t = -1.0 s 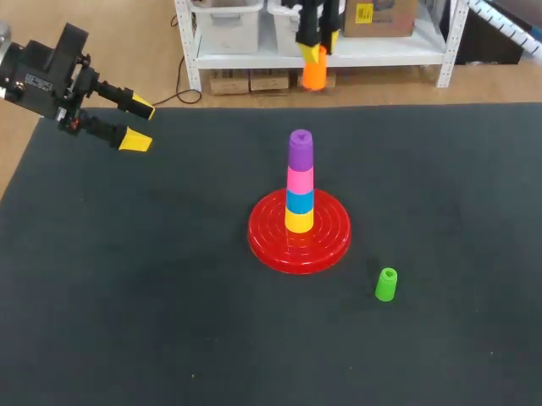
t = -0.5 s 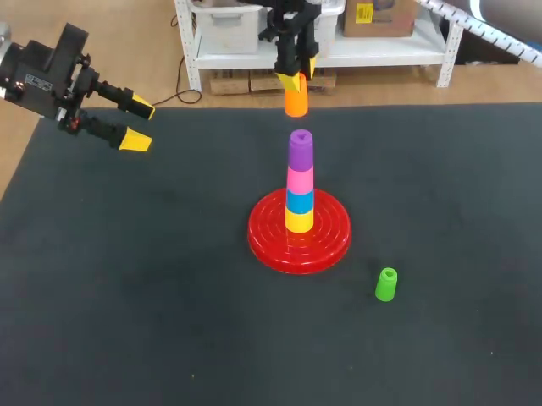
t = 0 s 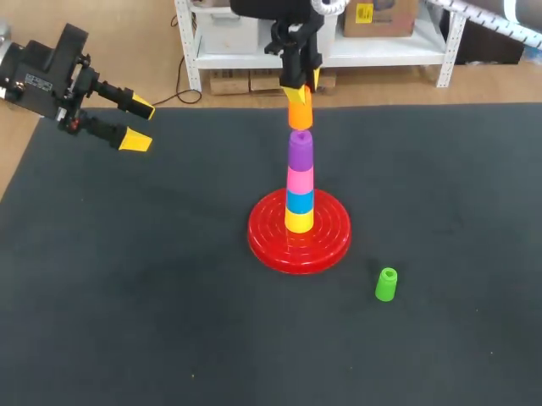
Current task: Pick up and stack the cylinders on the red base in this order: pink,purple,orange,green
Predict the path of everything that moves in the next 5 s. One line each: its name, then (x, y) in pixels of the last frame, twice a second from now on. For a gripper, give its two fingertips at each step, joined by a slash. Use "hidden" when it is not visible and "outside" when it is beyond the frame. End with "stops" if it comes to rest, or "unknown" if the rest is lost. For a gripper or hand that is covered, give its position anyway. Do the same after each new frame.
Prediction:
orange cylinder: (300, 107) (300, 119) (302, 125) stops
robot's right gripper: (300, 101)/(309, 91) (301, 114)/(309, 103) (303, 120)/(312, 109) (300, 121)/(309, 111) (318, 109)/(337, 80) (362, 194)/(368, 156) (373, 236)/(380, 197) (375, 238)/(381, 198) (384, 262)/(386, 219) (387, 287)/(389, 243) (386, 277)/(387, 254)

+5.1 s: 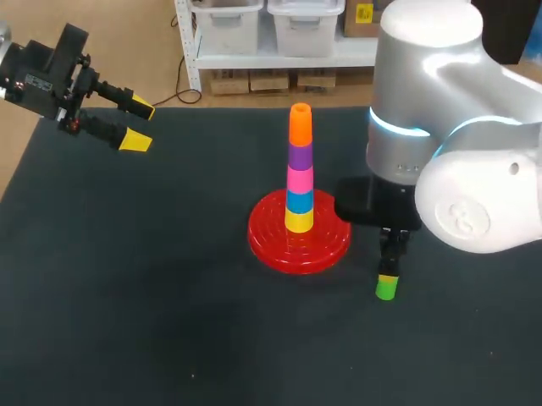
green cylinder: (387, 283) (387, 284) (384, 274) (369, 163) (327, 92) (306, 82) (310, 82) (314, 84) (309, 88) (303, 92) (299, 92)
robot's right gripper: (386, 277)/(388, 256) (388, 282)/(388, 261) (386, 272)/(387, 261) (376, 144)/(377, 132) (328, 82)/(329, 71) (305, 67)/(305, 56) (315, 72)/(314, 61) (321, 72)/(321, 61) (308, 81)/(308, 71) (304, 83)/(304, 73) (298, 83)/(299, 74)

